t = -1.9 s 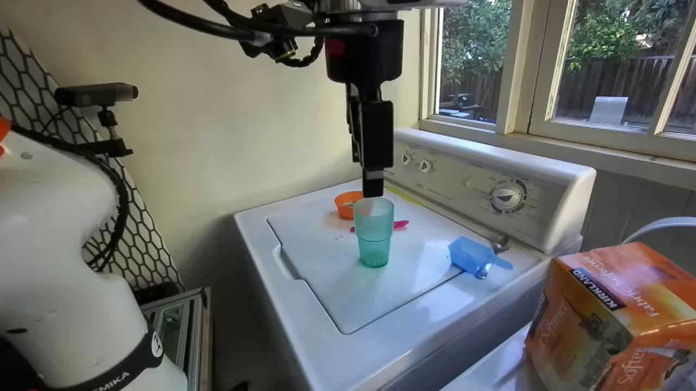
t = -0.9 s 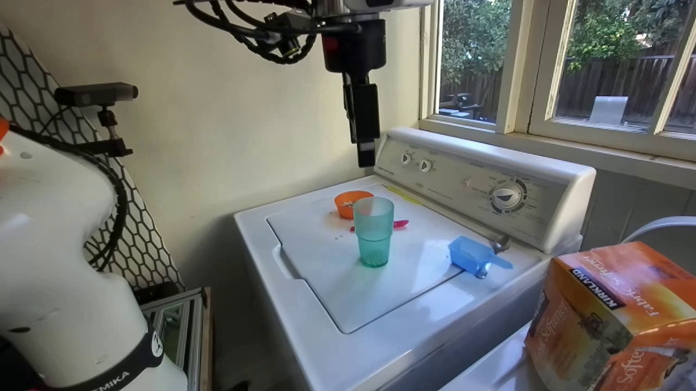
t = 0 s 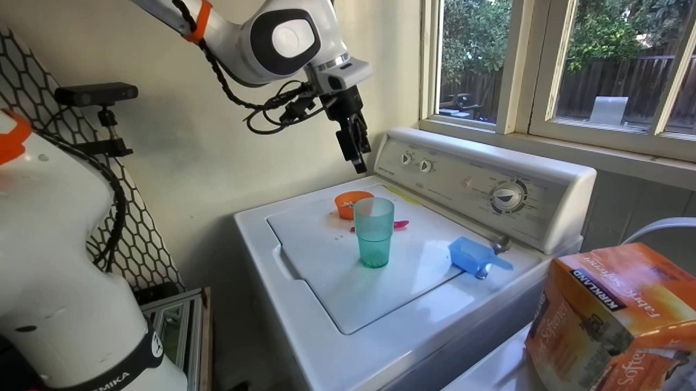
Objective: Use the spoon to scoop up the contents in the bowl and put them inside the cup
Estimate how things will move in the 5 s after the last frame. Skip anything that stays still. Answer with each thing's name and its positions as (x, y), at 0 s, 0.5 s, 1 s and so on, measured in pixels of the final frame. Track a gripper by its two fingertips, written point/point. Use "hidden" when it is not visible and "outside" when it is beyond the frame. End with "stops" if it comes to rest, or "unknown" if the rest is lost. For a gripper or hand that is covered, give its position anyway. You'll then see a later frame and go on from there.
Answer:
gripper: (364, 172)/(368, 154) (365, 173)/(369, 154) (341, 196)/(344, 178) (342, 211)/(345, 192) (347, 224)/(348, 205) (345, 229)/(345, 211) (355, 229)/(352, 212) (356, 231)/(354, 214) (364, 227)/(359, 210) (370, 231)/(367, 222) (375, 229)/(374, 225)

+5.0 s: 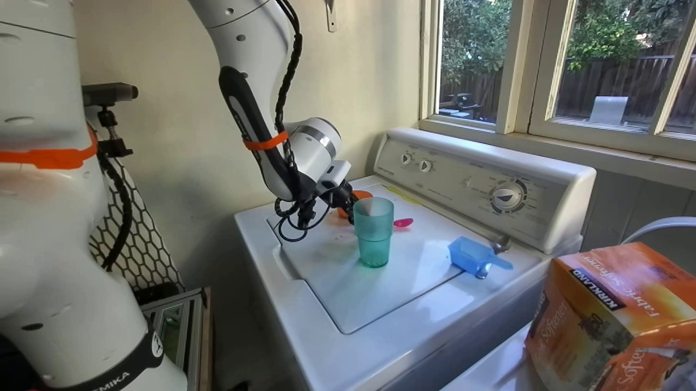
pink plastic spoon: (385, 224) (388, 198) (362, 188) (332, 177) (309, 156) (320, 132) (320, 143) (320, 160) (322, 173) (328, 172) (335, 180)
gripper: (375, 229)/(374, 225) (378, 203)/(376, 200) (357, 182)/(355, 179) (320, 185)/(318, 181) (296, 153)/(295, 148) (306, 128)/(307, 121) (307, 138)/(308, 131) (307, 171)/(308, 165) (310, 171)/(311, 165) (319, 169)/(321, 163) (326, 177)/(330, 172)

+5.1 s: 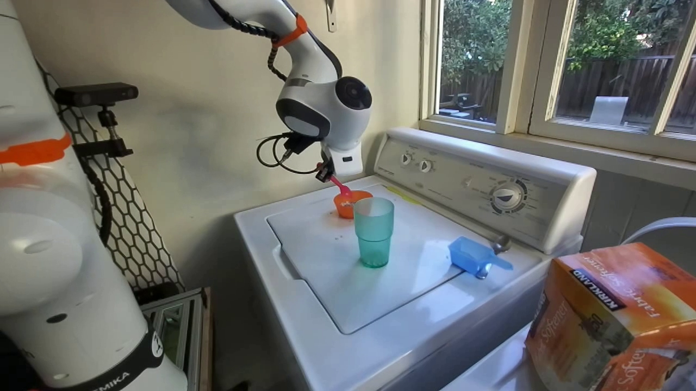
pink plastic spoon: (336, 181) (338, 193) (343, 193) (343, 203) (340, 206) (344, 201) (351, 196) (357, 193) (355, 177) (342, 150) (335, 139)
gripper: (327, 179)/(330, 173) (327, 188)/(332, 183) (335, 190)/(339, 185) (336, 201)/(340, 196) (328, 210)/(332, 205) (331, 204)/(333, 199) (339, 201)/(341, 195) (346, 209)/(346, 203) (337, 183)/(337, 178) (315, 157)/(317, 153) (323, 143)/(326, 138)

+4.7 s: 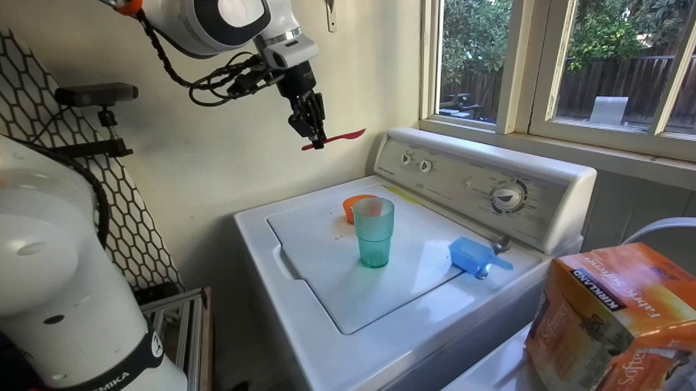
pink plastic spoon: (336, 138) (335, 139) (334, 140) (324, 152) (329, 163) (340, 167) (350, 169) (357, 169) (349, 167) (323, 171) (290, 185)
gripper: (321, 149)/(324, 144) (325, 141)/(329, 135) (313, 145)/(316, 137) (300, 155)/(304, 147) (310, 165)/(315, 157) (325, 169)/(330, 162) (337, 170)/(343, 164) (339, 164)/(347, 158) (346, 164)/(354, 159) (299, 164)/(305, 157) (270, 187)/(273, 181)

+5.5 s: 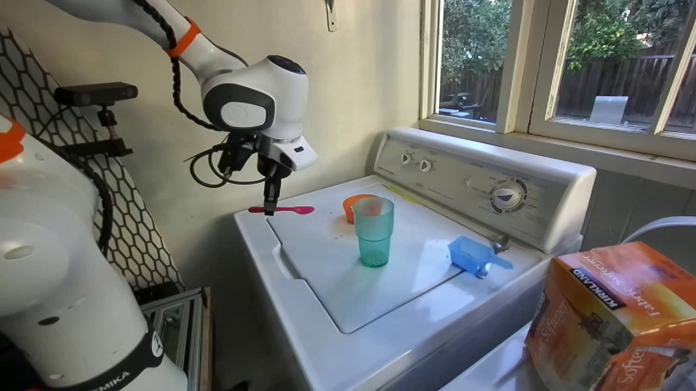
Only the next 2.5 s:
pink plastic spoon: (284, 210) (296, 200) (308, 190) (317, 195) (323, 211) (325, 220)
gripper: (270, 215)/(270, 209) (300, 204)/(299, 199) (310, 190)/(307, 187) (316, 211)/(312, 208) (319, 221)/(314, 218) (320, 225)/(313, 221)

